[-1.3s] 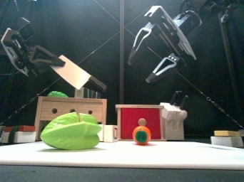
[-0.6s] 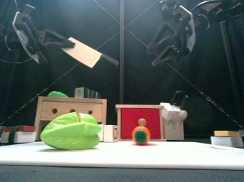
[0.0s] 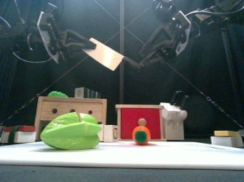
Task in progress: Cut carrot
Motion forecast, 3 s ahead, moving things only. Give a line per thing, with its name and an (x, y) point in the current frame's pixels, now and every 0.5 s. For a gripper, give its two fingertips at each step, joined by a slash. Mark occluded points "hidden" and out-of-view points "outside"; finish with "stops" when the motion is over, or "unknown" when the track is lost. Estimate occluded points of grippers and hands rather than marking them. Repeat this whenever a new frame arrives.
toy cleaver: (108, 55) (120, 55) (120, 61) (123, 64) (125, 65) (125, 69) (125, 73)
left gripper: (96, 47)/(94, 48) (107, 48)/(105, 49) (108, 59)/(106, 62) (109, 69)/(108, 74) (103, 65)/(103, 70) (107, 68)/(106, 71) (111, 70)/(109, 72)
right gripper: (141, 54)/(141, 65) (138, 64)/(138, 68) (138, 66)/(137, 63) (141, 67)/(140, 64) (143, 70)/(142, 66) (144, 73)/(143, 69) (145, 76)/(144, 72)

